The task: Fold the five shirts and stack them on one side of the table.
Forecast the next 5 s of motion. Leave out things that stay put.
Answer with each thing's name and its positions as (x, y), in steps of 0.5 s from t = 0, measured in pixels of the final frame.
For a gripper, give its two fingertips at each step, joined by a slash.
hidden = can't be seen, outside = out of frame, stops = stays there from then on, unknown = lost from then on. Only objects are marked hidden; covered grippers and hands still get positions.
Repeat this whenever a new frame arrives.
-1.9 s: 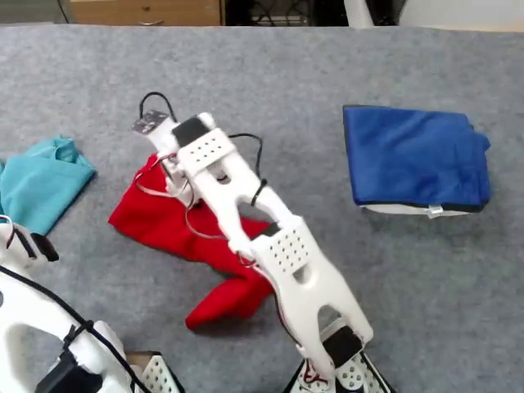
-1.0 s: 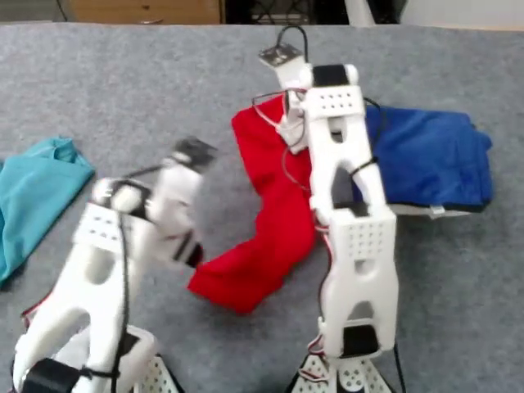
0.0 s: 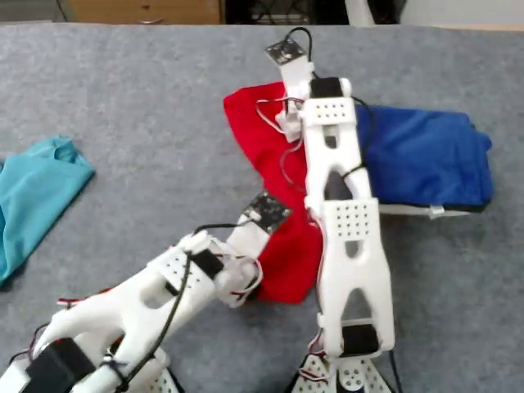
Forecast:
red T-shirt: (282, 190) (258, 179) (234, 169) (229, 171) (229, 171) (229, 170) (229, 170) (229, 170) (229, 170) (229, 170) (233, 169)
left gripper: (252, 293)/(241, 281) (170, 257)/(155, 252) (88, 222)/(70, 223) (142, 242)/(123, 232) (180, 257)/(154, 232) (191, 256)/(161, 226) (195, 251)/(167, 225) (195, 250)/(167, 224) (195, 249)/(169, 221) (187, 241)/(175, 226) (192, 232)/(182, 221)
right gripper: (295, 138)/(303, 136) (303, 135)/(311, 132) (310, 131)/(318, 129) (293, 140)/(302, 137) (290, 141)/(298, 138) (292, 139)/(300, 137) (292, 139)/(300, 137) (292, 139)/(300, 137) (292, 139)/(300, 137) (292, 142)/(300, 139) (297, 134)/(305, 132)

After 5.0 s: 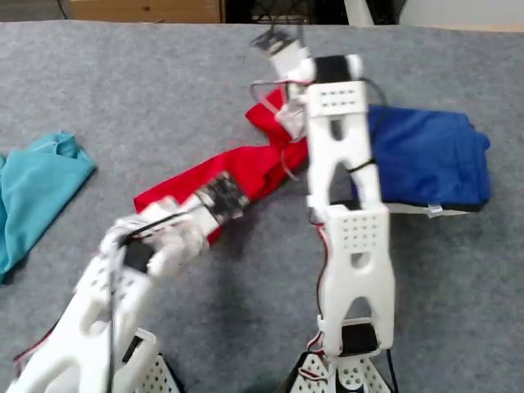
red T-shirt: (233, 169) (227, 176) (199, 198) (197, 209) (214, 224) (227, 234) (229, 235) (228, 235) (228, 234) (222, 229) (210, 180)
left gripper: (192, 232)/(182, 221) (117, 196)/(109, 194) (65, 227)/(57, 227) (55, 253)/(48, 253) (62, 258)/(56, 258) (64, 260)/(57, 260) (64, 260)/(57, 260) (65, 260)/(58, 260) (65, 261)/(59, 261) (51, 238)/(44, 239) (17, 173)/(14, 176)
right gripper: (297, 134)/(305, 132) (328, 115)/(337, 114) (259, 184)/(272, 178) (271, 214)/(287, 206) (316, 260)/(334, 249) (295, 203)/(318, 187) (235, 181)/(256, 168) (216, 174)/(233, 165) (215, 167)/(227, 161) (227, 129)/(236, 126) (263, 43)/(275, 42)

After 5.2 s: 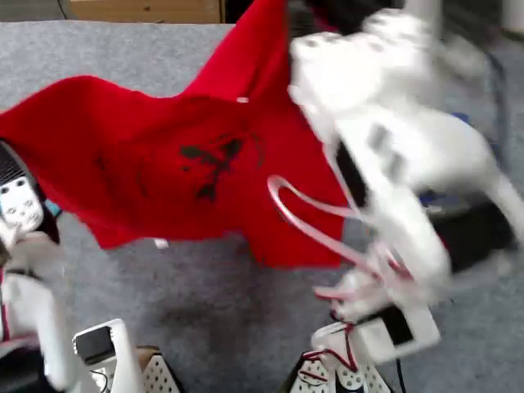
red T-shirt: (205, 150) (311, 177) (309, 185) (286, 193) (290, 198) (294, 199) (294, 199) (294, 199) (293, 199) (287, 201) (282, 202)
left gripper: (2, 139)/(0, 144) (2, 192)/(0, 208) (83, 221)/(64, 220) (182, 245)/(154, 221) (223, 253)/(194, 230) (253, 244)/(224, 228) (261, 236)/(231, 222) (260, 229)/(233, 218) (258, 226)/(239, 219) (235, 223)/(222, 219) (217, 216)/(197, 213)
right gripper: (287, 0)/(300, 0) (330, 0)/(345, 0) (285, 24)/(295, 21) (295, 69)/(304, 66) (329, 107)/(338, 104) (337, 109)/(346, 106) stops

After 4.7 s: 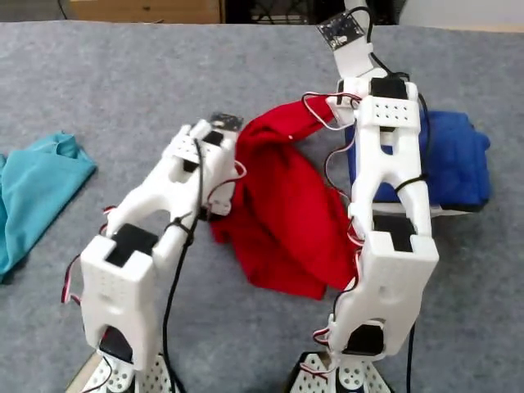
red T-shirt: (283, 202) (282, 202) (282, 203) (282, 203) (282, 204) (282, 204) (282, 204) (282, 204) (269, 183) (249, 164) (234, 168)
left gripper: (220, 220)/(208, 217) (215, 213)/(189, 210) (227, 249)/(200, 240) (232, 246)/(206, 237) (226, 247)/(198, 239) (222, 246)/(194, 240) (226, 246)/(199, 239) (228, 246)/(209, 240) (188, 203)/(176, 201) (124, 164)/(115, 166) (60, 174)/(52, 176)
right gripper: (337, 109)/(346, 106) (337, 109)/(346, 106) (337, 109)/(346, 106) (337, 109)/(346, 106) (337, 109)/(346, 106) (337, 109)/(346, 106) (337, 109)/(346, 106) (337, 109)/(346, 106) (338, 67)/(347, 65) (349, 21)/(359, 19) (374, 9)/(387, 9)

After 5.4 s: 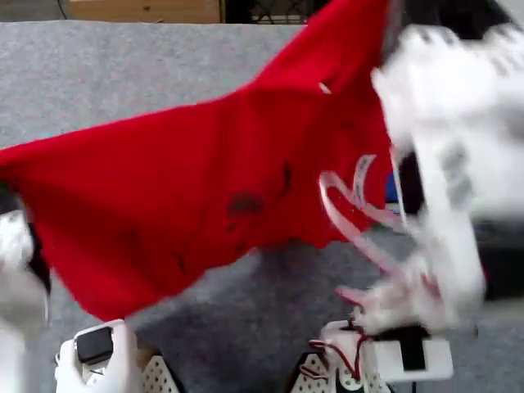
red T-shirt: (221, 170) (195, 156) (184, 188) (186, 191) (195, 198) (210, 216) (227, 237) stops
left gripper: (10, 182)/(2, 184) (44, 105)/(35, 106) (61, 123)/(53, 125) (80, 176)/(71, 177) (82, 193)/(74, 194) (85, 200)/(76, 201) (88, 213)/(79, 213) (90, 214)/(82, 214) (93, 219)/(84, 219) stops
right gripper: (395, 0)/(409, 0) (287, 0)/(304, 0) (270, 40)/(301, 36) (270, 127)/(297, 120) (283, 201)/(303, 195) (307, 222)/(325, 213) (332, 217)/(355, 206) (264, 183)/(287, 171) (255, 170)/(278, 161) (258, 169)/(276, 163) (256, 163)/(271, 158)

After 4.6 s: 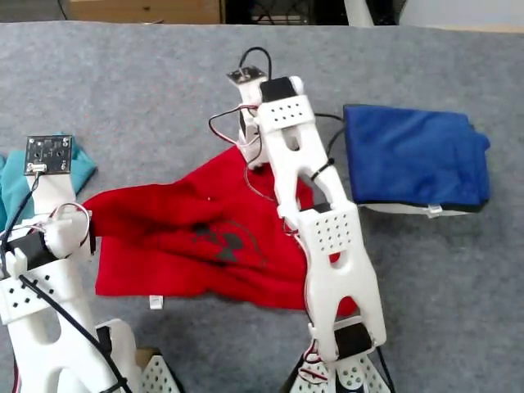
right gripper: (258, 169)/(274, 163) (256, 161)/(270, 157) (251, 157)/(270, 151) (247, 162)/(269, 155) (248, 172)/(264, 166) (254, 166)/(263, 163) (258, 159)/(267, 156) (252, 159)/(263, 156) (252, 157)/(262, 155) (251, 156)/(260, 153) (256, 149)/(264, 146)

